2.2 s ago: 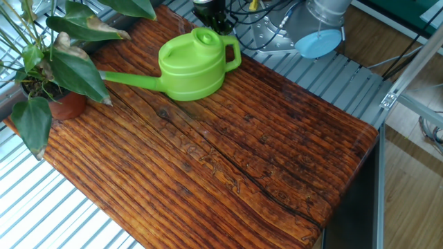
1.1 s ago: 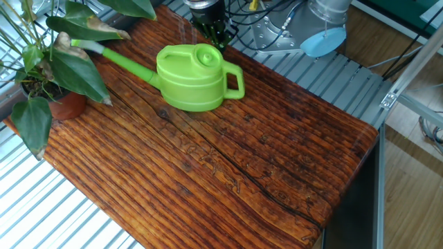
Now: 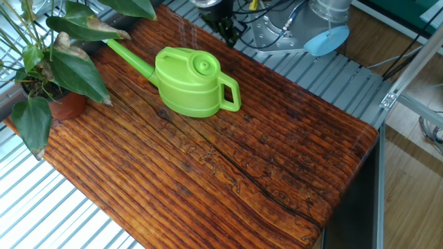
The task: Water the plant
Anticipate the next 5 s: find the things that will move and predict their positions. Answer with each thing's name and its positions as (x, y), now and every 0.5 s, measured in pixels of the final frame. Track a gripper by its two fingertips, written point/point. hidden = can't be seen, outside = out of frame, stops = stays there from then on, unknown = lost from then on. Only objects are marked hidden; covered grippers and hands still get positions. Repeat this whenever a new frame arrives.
gripper: (233, 42)/(233, 42) (247, 35)/(246, 35) (247, 53)/(247, 52) (242, 63)/(242, 63) (247, 70)/(246, 69) (239, 78)/(238, 78) (240, 74)/(239, 73) (243, 76)/(242, 76) (244, 70)/(244, 70) (241, 92)/(240, 91) (256, 104)/(235, 98)

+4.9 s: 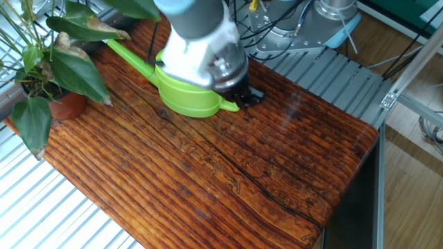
gripper: (255, 105)/(235, 100) (254, 96)/(231, 90) (249, 102)/(226, 98) (250, 99)/(230, 96) (250, 100)/(230, 96) (251, 104)/(231, 101) (250, 99)/(231, 96) (252, 96)/(235, 94) (251, 89)/(235, 87) (249, 83)/(234, 81) (249, 78)/(236, 77)

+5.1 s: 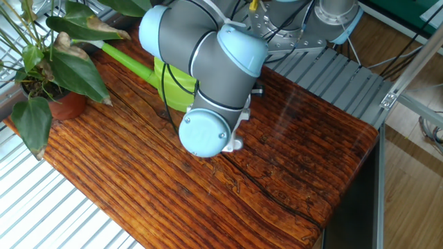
green watering can: (184, 77) (187, 76) (190, 73) (195, 72) (199, 71) (202, 69) (203, 68) (203, 69) (199, 66) (195, 60) (189, 58)
gripper: (249, 77)/(236, 77) (243, 73)/(243, 73) (246, 68)/(246, 68) (254, 61)/(254, 61) (259, 59)/(258, 59) (259, 53)/(258, 53) (260, 47)/(259, 47) (255, 46)/(255, 46) (251, 38)/(250, 38) (249, 32)/(249, 32) (243, 27)/(243, 27)

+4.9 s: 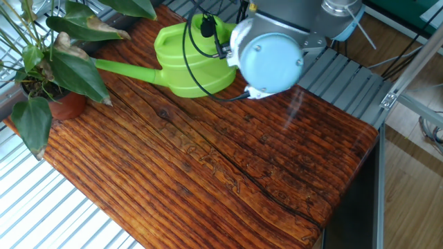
green watering can: (190, 59) (186, 57) (183, 55) (181, 55) (181, 55) (179, 55) (178, 54) stops
gripper: (244, 28)/(244, 28) (241, 24)/(240, 25) (239, 23)/(238, 23) (236, 22)/(235, 22) (235, 21)/(235, 21) (234, 20)/(233, 20) (233, 19)/(232, 19) stops

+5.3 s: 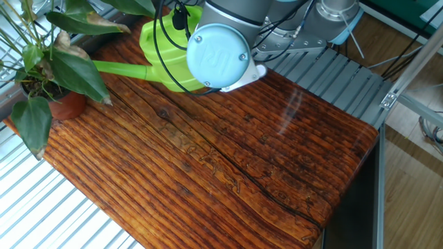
green watering can: (177, 50) (177, 50) (178, 50) (178, 49) (178, 47) (179, 46) (180, 45) (179, 43) stops
gripper: (230, 15)/(230, 16) (230, 15)/(229, 15) (229, 13)/(229, 14) (229, 12)/(228, 12) (228, 9)/(228, 10) (228, 7)/(228, 7) (229, 5)/(228, 6) (227, 3)/(227, 4) (226, 2)/(226, 3) (226, 1)/(225, 2) outside

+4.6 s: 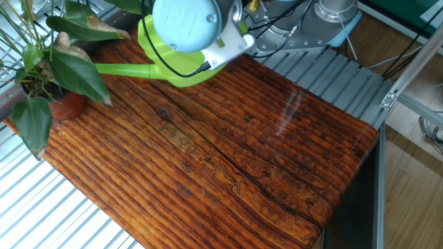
green watering can: (179, 42) (178, 41) (178, 39) (178, 34) (178, 28) (177, 28) (175, 29) (172, 31) (170, 30) (167, 28) (174, 25)
gripper: (226, 1)/(225, 2) outside outside outside outside outside outside outside outside outside outside

